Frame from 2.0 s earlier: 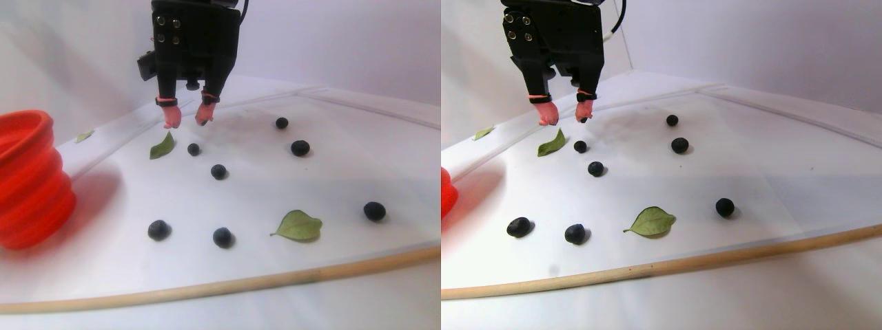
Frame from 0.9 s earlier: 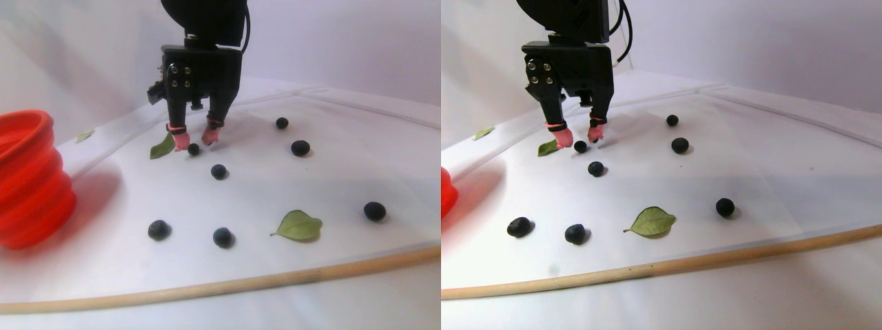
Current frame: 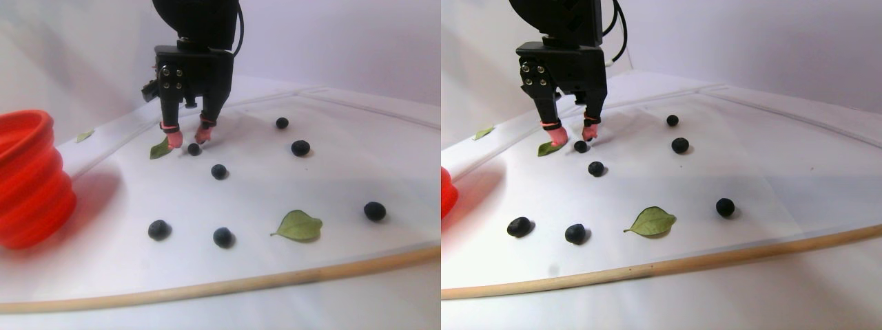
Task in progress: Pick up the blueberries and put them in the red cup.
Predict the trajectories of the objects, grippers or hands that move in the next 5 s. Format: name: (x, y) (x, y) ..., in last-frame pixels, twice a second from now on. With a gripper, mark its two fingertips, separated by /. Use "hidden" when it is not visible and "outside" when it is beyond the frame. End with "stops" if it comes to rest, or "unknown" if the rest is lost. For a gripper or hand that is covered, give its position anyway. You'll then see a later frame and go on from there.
dark blueberry: (194, 148) (193, 150) (192, 151) (192, 151) (191, 150) (183, 142) (175, 133) (145, 117) (115, 100) (83, 82) (39, 68)
black gripper with pink fingertips: (176, 146)/(200, 142) (176, 150)/(200, 146) (178, 154)/(201, 150) (180, 154)/(201, 150) (180, 152)/(200, 148) (172, 143)/(192, 139) (164, 133)/(185, 131) (133, 116)/(156, 116) (103, 98)/(128, 101) (70, 79)/(96, 85) (26, 65)/(54, 73)

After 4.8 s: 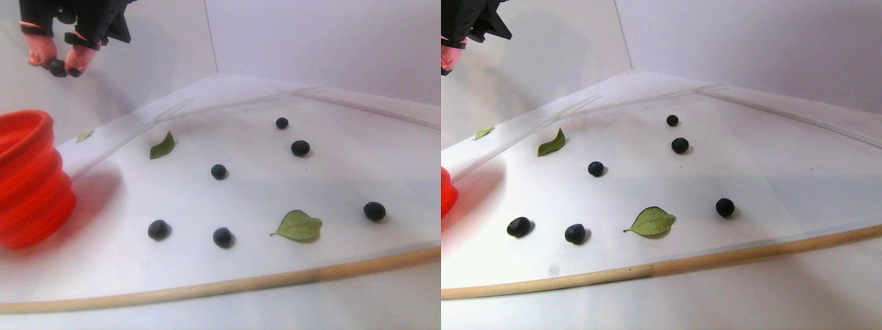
dark blueberry: (58, 67) (19, 69) hidden hidden hidden hidden hidden hidden hidden hidden hidden
black gripper with pink fingertips: (44, 65)/(72, 72) (7, 69)/(32, 78) (0, 88)/(8, 96) (0, 104)/(4, 113) (0, 108)/(28, 117) (29, 96)/(63, 103) (66, 84)/(99, 89) (108, 83)/(139, 86) (139, 81)/(170, 82) (168, 79)/(198, 79) (198, 78)/(227, 76)

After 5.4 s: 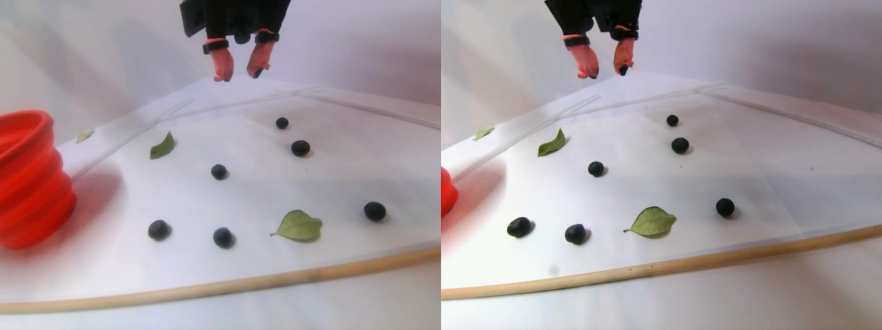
black gripper with pink fingertips: (225, 80)/(254, 76) (247, 83)/(276, 77) (269, 86)/(299, 78) (273, 94)/(303, 87) (273, 104)/(302, 99) (273, 114)/(302, 110) (271, 121)/(299, 117) (269, 125)/(295, 121) (270, 126)/(294, 122) stops

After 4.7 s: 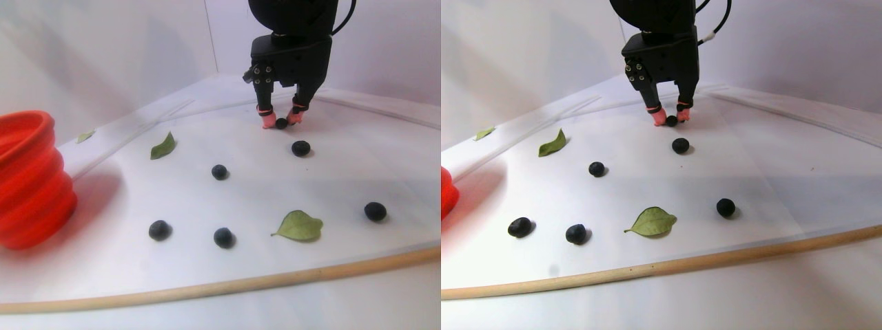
dark blueberry: (281, 124) (275, 125) (258, 116) (232, 107) (208, 96) (173, 87) (136, 80) (99, 73) (63, 72) (32, 84) (8, 90)
black gripper with pink fingertips: (271, 126)/(291, 122) (264, 127)/(285, 125) (247, 118)/(269, 117) (221, 108)/(243, 108) (196, 98)/(219, 99) (161, 88)/(184, 91) (125, 79)/(150, 85) (88, 72)/(115, 80) (52, 69)/(79, 79) (22, 81)/(48, 92) (4, 88)/(22, 99)

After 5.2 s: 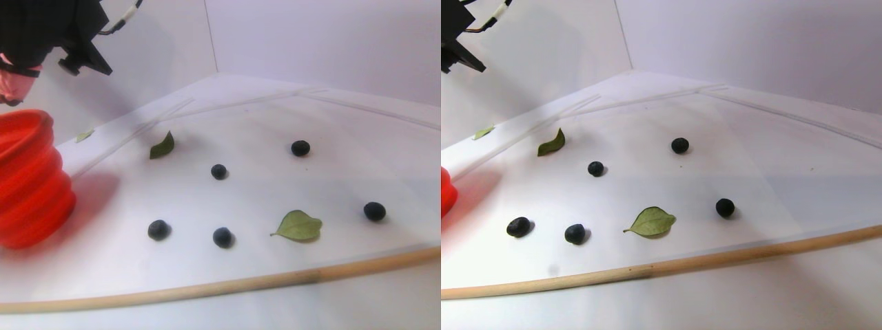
black gripper with pink fingertips: (0, 89)/(11, 100) (0, 94)/(0, 105) (7, 95)/(11, 107) (41, 90)/(60, 99) (77, 87)/(109, 92) (124, 90)/(155, 92) (159, 93)/(191, 93) (194, 96)/(227, 93) (214, 109)/(248, 106) (207, 125)/(241, 122) (203, 146)/(238, 142)

